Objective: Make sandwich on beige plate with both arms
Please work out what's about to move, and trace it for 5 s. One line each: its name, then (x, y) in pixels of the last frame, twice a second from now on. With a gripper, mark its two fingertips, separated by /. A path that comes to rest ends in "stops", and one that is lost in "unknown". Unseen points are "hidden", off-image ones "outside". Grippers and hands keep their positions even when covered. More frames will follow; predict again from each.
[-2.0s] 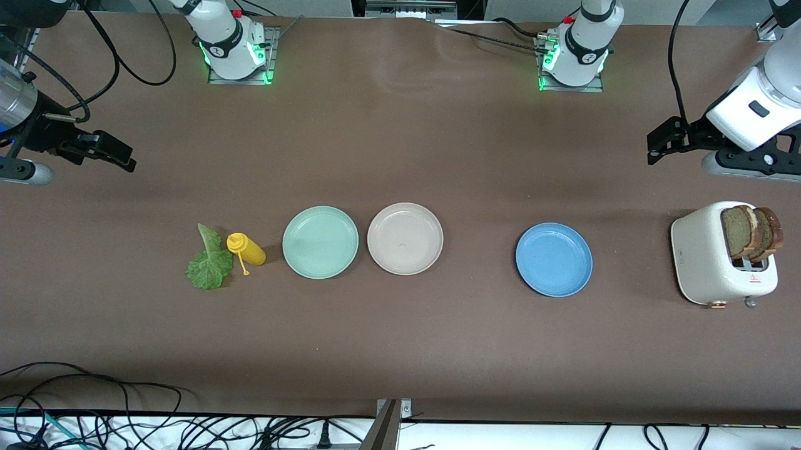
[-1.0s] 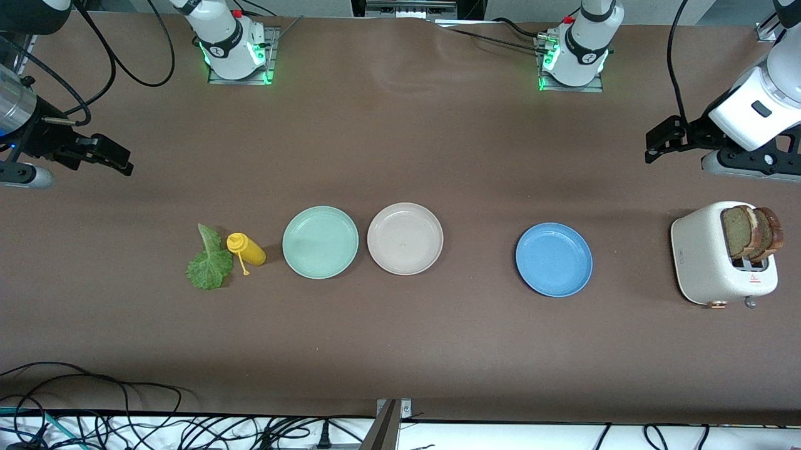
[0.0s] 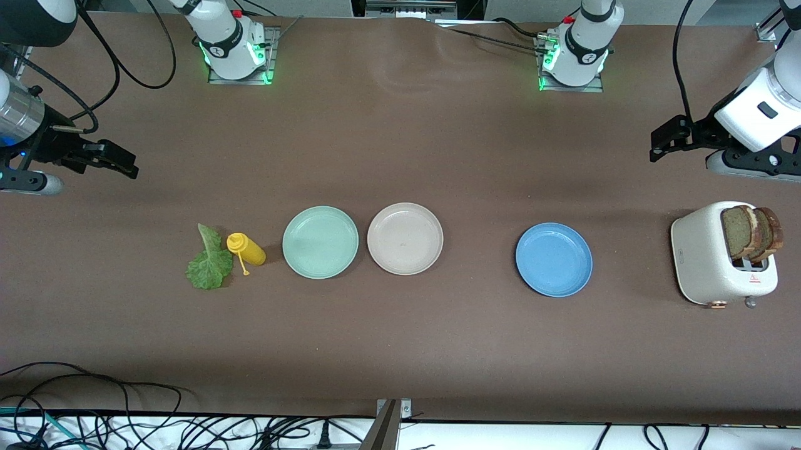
robot's right gripper: (85, 169)/(133, 174) (88, 165)/(135, 170) (91, 159)/(138, 164) (80, 160)/(129, 165) (78, 160)/(127, 165) (81, 162)/(130, 166) (88, 172)/(134, 178) (96, 178)/(141, 184) (98, 181)/(143, 186) (96, 183)/(141, 188) (107, 200)/(151, 205)

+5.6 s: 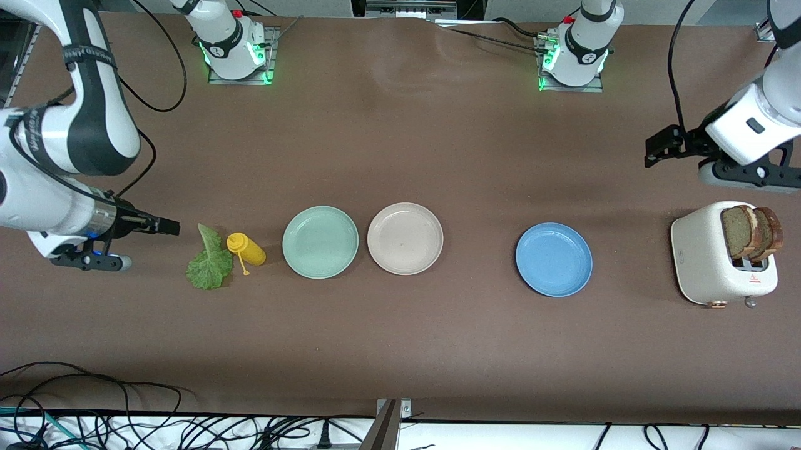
green lettuce leaf: (210, 261) (210, 261) (210, 261) (210, 261) (209, 261) (190, 266) (171, 270) (157, 270) stops
brown bread slice: (741, 233) (741, 233) (741, 233) (741, 233) (741, 233) (743, 230) (746, 227) (718, 215) (652, 198) (560, 197) (495, 218)
robot's left gripper: (648, 162)/(698, 168) (697, 194)/(745, 194) (716, 208)/(766, 210) (719, 216)/(766, 217) (722, 216)/(765, 219) (727, 219)/(754, 220) (743, 219)/(750, 220) (751, 189)/(757, 189) (656, 181)/(661, 181) (569, 175)/(572, 176) (504, 203)/(507, 204)
robot's right gripper: (136, 226)/(175, 231) (163, 237)/(198, 241) (179, 243)/(212, 247) (189, 247)/(220, 251) (199, 248)/(217, 250) (199, 258)/(200, 258) (177, 261)/(178, 261) (154, 252)/(155, 252) stops

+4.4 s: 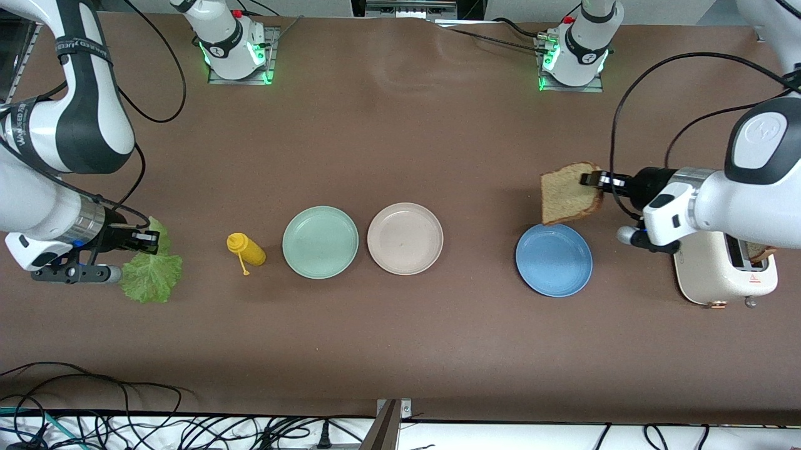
green lettuce leaf: (153, 269) (154, 266) (154, 266) (152, 266) (149, 265) (147, 261) (177, 244) (214, 234) (285, 241) (351, 249) (391, 254)
brown bread slice: (572, 193) (513, 212) (441, 233) (415, 234) (408, 232) (417, 237) stops
robot's left gripper: (581, 177)/(584, 178) (526, 196)/(529, 196) (451, 221)/(453, 221) (424, 222)/(425, 223) (417, 217)/(419, 219) (428, 219)/(439, 233) (462, 224)/(481, 242) (510, 228)/(533, 247) (590, 208)/(628, 226) (640, 172)/(690, 187) (640, 151)/(690, 163)
robot's right gripper: (152, 250)/(153, 250) (154, 247)/(155, 247) (153, 247)/(154, 247) (151, 247)/(153, 247) (149, 247)/(151, 247) (146, 244)/(148, 244) (175, 221)/(177, 221) (214, 213)/(215, 213) (292, 218)/(294, 218) (360, 228)/(361, 228) (398, 232)/(399, 232)

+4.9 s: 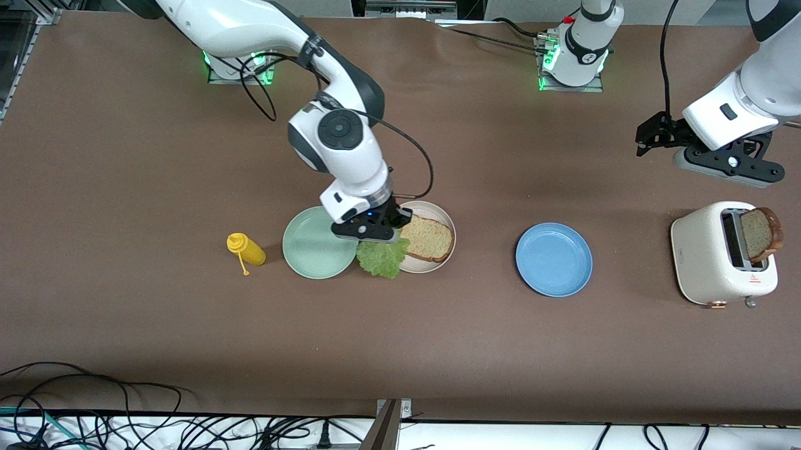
green lettuce leaf: (383, 252) (413, 258) (416, 258) stops
robot's right gripper: (388, 231)/(389, 231) (420, 239)/(421, 239) (423, 239)/(433, 240) (396, 236)/(422, 243) (323, 241)/(355, 250) (261, 227)/(297, 238) (218, 219)/(262, 229) (182, 201)/(227, 197) (184, 208)/(223, 191) (177, 222)/(205, 194) (193, 238)/(212, 206)

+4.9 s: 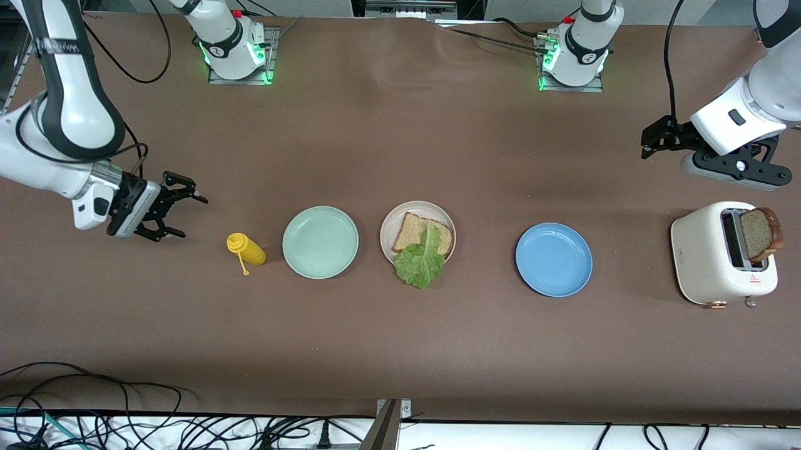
yellow mustard bottle: (247, 249) (247, 249) (247, 249) (247, 249) (248, 249) (243, 257) (244, 265) (263, 265) (301, 253) (338, 241) (362, 232)
robot's left gripper: (645, 154)/(695, 166) (644, 156)/(693, 167) (641, 156)/(690, 168) (640, 156)/(688, 168) (638, 156)/(687, 168) (632, 155)/(680, 167) (630, 155)/(678, 168) (629, 156)/(677, 169) (629, 158)/(676, 171) stops
robot's right gripper: (185, 234)/(206, 203) (212, 250)/(228, 219) (219, 261)/(234, 230) (234, 269)/(249, 238) (242, 272)/(257, 242) (251, 267)/(258, 252) (244, 276)/(251, 263) (262, 268)/(271, 257) (298, 247)/(310, 239) (325, 232)/(338, 227) (346, 227)/(357, 222)

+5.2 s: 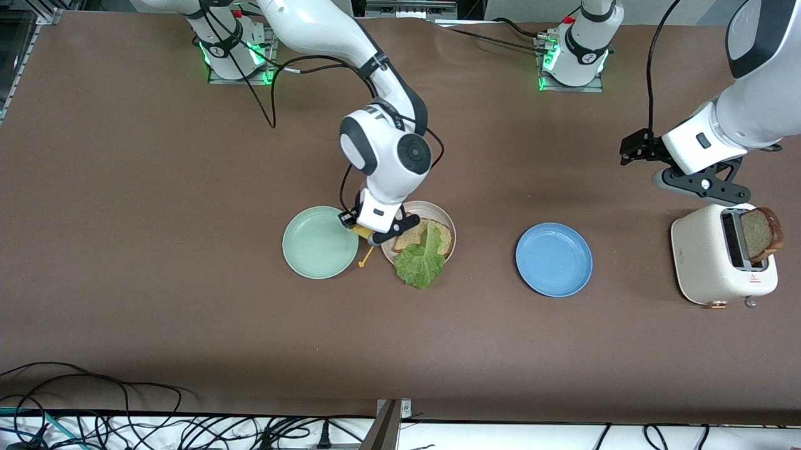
yellow mustard bottle: (368, 229) (374, 219) (371, 218) (368, 220) (350, 230) (295, 241) (228, 243) (237, 251) (243, 254) (244, 256) (247, 260)
brown bread slice: (760, 235) (760, 235) (760, 235) (760, 235) (760, 235) (760, 235) (760, 235) (760, 235) (760, 233) (765, 229) (686, 219)
robot's left gripper: (625, 160)/(671, 173) (624, 161)/(669, 174) (624, 161)/(669, 174) (625, 162)/(670, 174) (654, 167)/(700, 176) (718, 198)/(763, 197) (747, 222)/(793, 225) (741, 229)/(776, 232) (758, 230)/(764, 230) (777, 218)/(781, 219) (701, 208)/(705, 209)
robot's right gripper: (348, 225)/(359, 220) (355, 218)/(363, 212) (352, 219)/(358, 211) (347, 222)/(352, 214) (333, 233)/(342, 224) (275, 237)/(286, 227) (227, 245)/(237, 233) (242, 255)/(249, 244) (250, 258)/(256, 247) stops

